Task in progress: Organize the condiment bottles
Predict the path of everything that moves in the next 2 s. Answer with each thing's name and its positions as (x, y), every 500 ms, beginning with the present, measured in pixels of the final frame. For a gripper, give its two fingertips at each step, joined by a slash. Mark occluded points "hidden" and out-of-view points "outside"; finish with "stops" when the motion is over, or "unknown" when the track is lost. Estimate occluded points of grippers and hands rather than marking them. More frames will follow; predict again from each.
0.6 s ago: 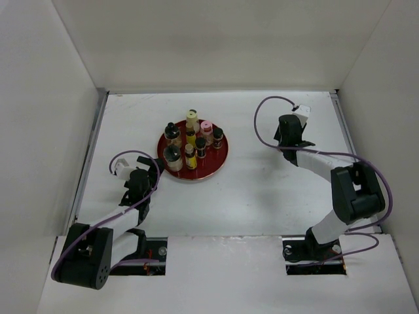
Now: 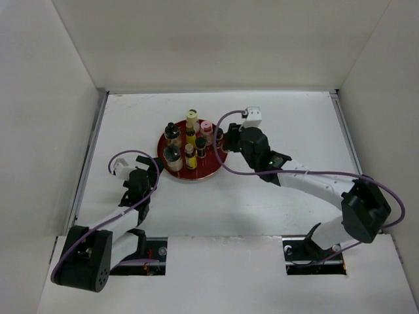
small black-capped spice jar: (227, 143) (212, 153) stops
robot's right gripper: (226, 134)/(237, 133) (207, 146)/(217, 143) (205, 147)/(219, 144) (206, 141)/(228, 136) (241, 144)/(264, 145)

